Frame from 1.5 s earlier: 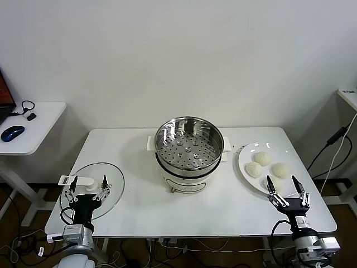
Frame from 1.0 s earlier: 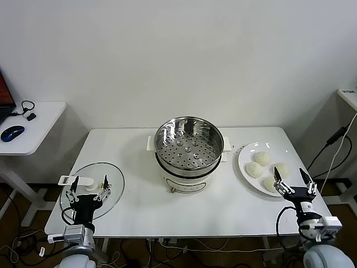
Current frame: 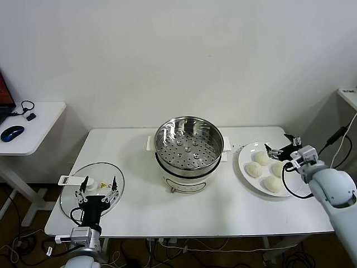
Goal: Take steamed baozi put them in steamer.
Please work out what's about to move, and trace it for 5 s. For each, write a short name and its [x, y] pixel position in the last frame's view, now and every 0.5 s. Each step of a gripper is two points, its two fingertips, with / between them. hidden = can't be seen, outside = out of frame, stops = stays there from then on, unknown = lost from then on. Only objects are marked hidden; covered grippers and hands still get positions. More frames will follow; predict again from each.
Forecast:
robot's left gripper: [88, 176]/[114, 176] [92, 177]/[118, 177] [94, 178]/[120, 178] [96, 179]/[121, 179] [96, 180]/[121, 181] [96, 182]/[121, 182] stops
robot's right gripper: [284, 134]/[265, 145] [275, 126]/[263, 142] [276, 128]/[271, 146] [275, 135]/[276, 153] [267, 138]/[271, 155] [263, 143]/[267, 159] [263, 148]/[267, 164] [262, 150]/[265, 166] [262, 150]/[264, 166] [261, 151]/[263, 165] [262, 148]/[265, 162]

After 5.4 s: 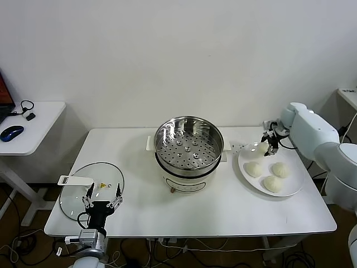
white baozi: [264, 148] [257, 130] [240, 123] [215, 122] [198, 122] [191, 128] [188, 131] [186, 131] stops
robot's right gripper: [262, 139]/[265, 152] [251, 120]/[258, 135] [230, 115]/[242, 129] [202, 115]/[218, 126] [187, 117]/[203, 125] [182, 125]/[197, 132] [179, 128]/[193, 135] [178, 127]/[192, 135] [175, 124]/[192, 134] [184, 116]/[202, 125] [207, 113]/[226, 123]

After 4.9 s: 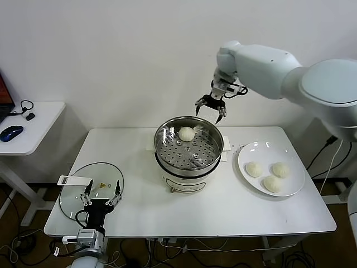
white baozi: [254, 169] [254, 169] [254, 169] [254, 169] [254, 169] [253, 169] [253, 169] [253, 168] [254, 167] [251, 158] [246, 140]
robot's right gripper: [200, 113]/[219, 122] [235, 117]/[253, 131] [257, 131]/[267, 149] [254, 148]/[261, 165] [253, 157]/[258, 173] [251, 158]/[255, 174] [253, 159]/[257, 175] [252, 160]/[257, 175] [252, 160]/[256, 173] [252, 154]/[257, 167] [244, 129]/[250, 143]

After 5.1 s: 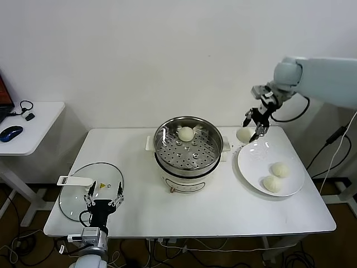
white baozi: [244, 135] [219, 121] [190, 127] [174, 140] [169, 146] stops
robot's right gripper: [242, 124]/[249, 138] [216, 109]/[223, 124] [185, 118]/[190, 132] [170, 133]/[173, 146] [166, 138]/[170, 152] [169, 131]/[173, 149] [198, 118]/[204, 136] [237, 125]/[244, 143] [259, 142]/[268, 160] [268, 156]/[278, 174] [271, 166]/[280, 184]

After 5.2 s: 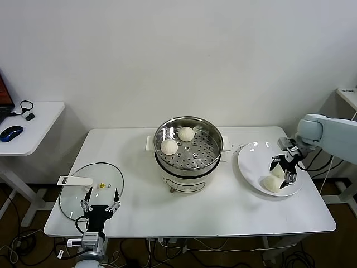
white baozi: [272, 184] [272, 184] [272, 184] [272, 184] [271, 179] [269, 172] [267, 165] [259, 144] [232, 129] [204, 138] [190, 153]
robot's right gripper: [271, 169]/[280, 187] [270, 171]/[278, 188] [269, 172]/[277, 189] [270, 174]/[279, 191] [271, 173]/[278, 188] [269, 172]/[276, 186] [266, 162]/[273, 175] [258, 136]/[268, 149] [229, 115]/[243, 126] [191, 129]/[207, 135] [181, 146]/[198, 151]

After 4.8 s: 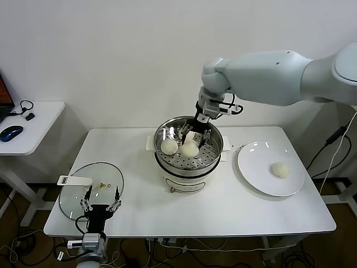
white baozi: [190, 149] [190, 158] stops
robot's right gripper: [182, 142]/[198, 147] [182, 151]/[198, 155] [179, 150]/[199, 155] [190, 142]/[212, 149] [237, 135]/[258, 146] [277, 139]/[295, 155] [286, 150]/[299, 168] [283, 155]/[293, 172] [281, 159]/[290, 176] [279, 161]/[287, 178] [279, 162]/[284, 172]

